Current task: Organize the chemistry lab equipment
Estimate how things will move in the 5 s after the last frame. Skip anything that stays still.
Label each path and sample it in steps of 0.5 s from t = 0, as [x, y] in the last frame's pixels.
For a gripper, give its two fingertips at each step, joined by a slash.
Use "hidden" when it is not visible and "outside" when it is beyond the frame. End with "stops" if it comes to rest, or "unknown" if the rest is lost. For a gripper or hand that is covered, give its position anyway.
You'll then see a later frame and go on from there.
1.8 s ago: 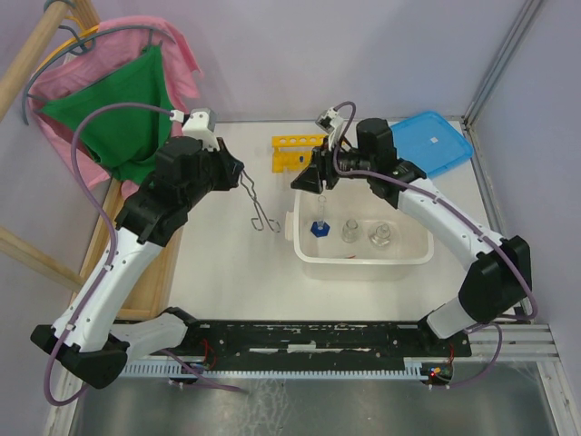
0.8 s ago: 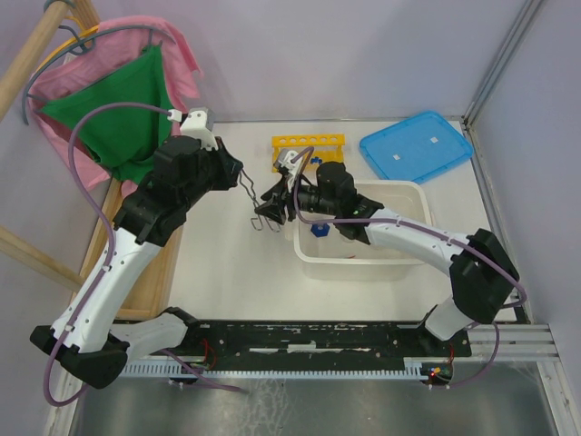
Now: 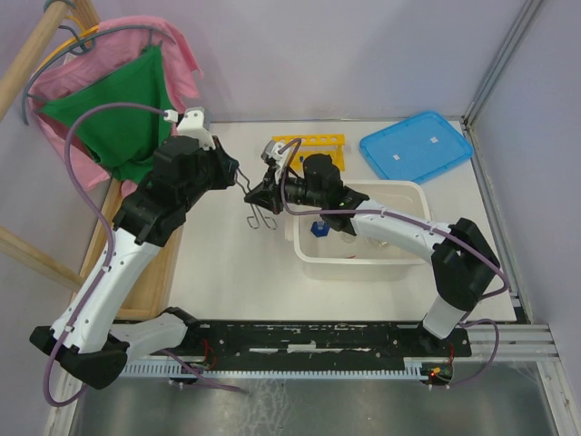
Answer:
metal crucible tongs: [253, 199] [254, 203] [257, 181] [296, 145] [339, 184] [357, 223] [361, 237] [360, 245] [356, 249] [355, 252] [355, 254]
robot's left gripper: [236, 163]/[238, 163] [212, 157]/[246, 151] [188, 134]/[224, 124] [181, 142]/[217, 129] [211, 146]/[242, 140] [242, 150]/[242, 150] [241, 151]/[241, 151] [243, 159]/[243, 159] [241, 160]/[241, 160] stops
robot's right gripper: [247, 196]/[247, 196] [247, 200]/[247, 200] [244, 174]/[244, 174] [292, 130]/[292, 130] [333, 181]/[333, 181] [353, 229]/[353, 229] [351, 233]/[351, 233] [354, 245]/[354, 245] [352, 249]/[352, 249] [350, 251]/[350, 251] [352, 255]/[352, 255]

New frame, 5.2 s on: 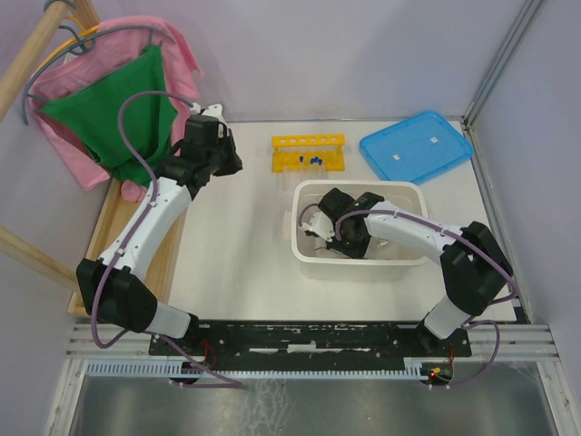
robot's left gripper: [240, 162]/[240, 162] [241, 163]/[241, 163] [245, 164]/[245, 164] [248, 168]/[248, 168] [250, 169]/[250, 169] [251, 168]/[251, 168] [251, 169]/[254, 169] [248, 147]/[256, 145] [238, 148]/[247, 146] [233, 157]/[242, 155] [231, 158]/[239, 156]
robot's right gripper: [357, 258]/[357, 258] [358, 260]/[358, 260] [358, 261]/[358, 261] [358, 265]/[360, 260] [359, 260]/[363, 252] [365, 252]/[370, 241] [383, 212]/[392, 202] [464, 130]/[479, 133] [447, 158]/[456, 165] [447, 159]/[454, 166] [438, 168]/[445, 174]

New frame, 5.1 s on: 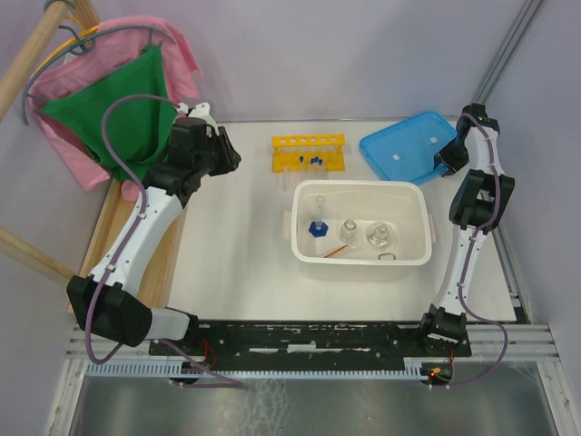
blue plastic lid: [416, 147] [412, 145] [412, 143] [435, 97] [427, 75] [405, 70] [381, 74] [363, 81] [346, 78] [324, 106] [311, 127]
robot's left gripper: [230, 159]/[239, 157] [230, 162]/[238, 160] [234, 167]/[242, 166] [238, 166]/[246, 165] [247, 152]/[259, 150] [274, 144]/[284, 138] [291, 128]/[303, 127] [310, 123]/[323, 124] [318, 115]/[321, 116] [260, 129]/[265, 133] [275, 177]/[277, 181]
robot's right gripper: [437, 169]/[444, 176] [439, 172]/[439, 172] [442, 168]/[442, 168] [470, 124]/[470, 124] [465, 102]/[465, 102] [450, 94]/[450, 94] [418, 99]/[418, 99] [406, 102]/[406, 102] [401, 108]/[405, 112] [406, 94]/[414, 103] [378, 95]/[380, 105]

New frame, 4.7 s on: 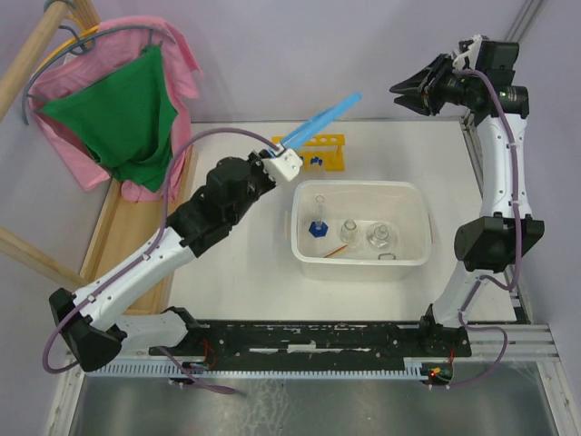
blue plastic lid: [316, 123] [308, 130] [300, 137] [295, 144] [300, 148] [304, 150] [312, 153] [328, 170] [344, 187] [360, 202] [368, 205]
robot's left gripper: [262, 157]/[265, 161] [272, 177]/[274, 181] [266, 170]/[268, 173] [261, 176]/[264, 178] [269, 180]/[271, 182] [272, 181]/[275, 184] [276, 185]/[279, 189] [272, 187]/[296, 210] [252, 168]/[286, 175] [277, 147]/[277, 147] [297, 167]/[297, 167]
robot's right gripper: [391, 89]/[395, 98] [374, 103]/[375, 114] [366, 111]/[368, 122] [376, 90]/[378, 102] [361, 93]/[363, 104] [350, 100]/[351, 108] [349, 111]/[349, 111] [383, 89]/[383, 89] [417, 115]/[417, 115] [411, 181]/[411, 181] [421, 191]/[421, 191]

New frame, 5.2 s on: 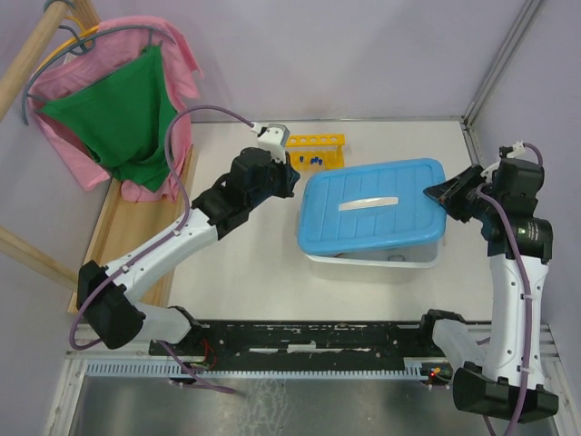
blue plastic lid: [372, 206] [362, 216] [362, 216] [364, 217] [368, 217] [368, 217] [368, 217] [375, 222] stops
robot's left gripper: [298, 175]/[298, 175] [302, 177]/[302, 177] [281, 185]/[281, 185] [299, 190]/[299, 190] [315, 191]/[315, 191] [303, 153]/[303, 153] [321, 168]/[321, 168] [312, 183]/[312, 183] [301, 160]/[301, 160] [329, 191]/[329, 191] [333, 203]/[333, 203]
robot's right gripper: [429, 191]/[432, 194] [442, 201]/[461, 214] [447, 191]/[465, 202] [439, 191]/[457, 200] [438, 190]/[455, 198] [432, 181]/[437, 183] [425, 178]/[430, 180] [419, 179]/[424, 181] [418, 194]/[418, 194] [434, 225]/[434, 225] [434, 231]/[434, 231]

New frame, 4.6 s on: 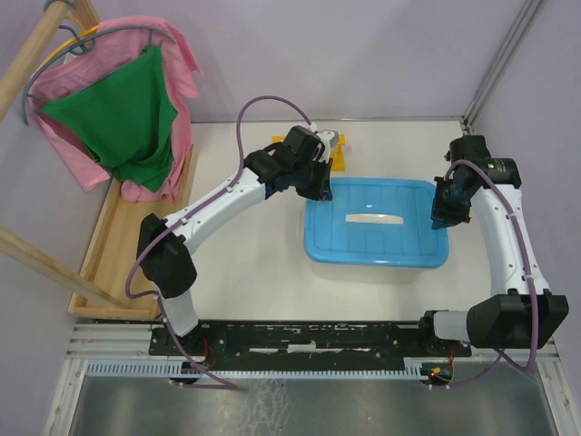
blue plastic lid: [376, 223] [376, 224] [376, 224] [375, 224] [374, 223] [362, 222] [334, 220] [315, 219] stops
white plastic bin: [373, 230] [373, 231] [373, 231] [373, 230] [372, 230] [361, 229] [333, 227] [315, 226] stops
robot's left gripper: [331, 198]/[331, 198] [334, 203]/[334, 203] [332, 205]/[332, 205] [312, 192]/[315, 193] [245, 215]/[251, 214] [252, 213]/[256, 212] [242, 217]/[246, 216] [214, 222]/[220, 218] [234, 212]/[238, 204] [243, 224]/[247, 216] [253, 223]/[256, 216]
robot's right gripper: [435, 227]/[435, 227] [434, 231]/[434, 231] [430, 227]/[430, 227] [419, 217]/[432, 220] [462, 219]/[482, 227] [435, 223]/[449, 225] [392, 219]/[406, 219] [406, 198]/[434, 203] [380, 211]/[402, 221] [371, 219]/[390, 229] [365, 220]/[379, 232]

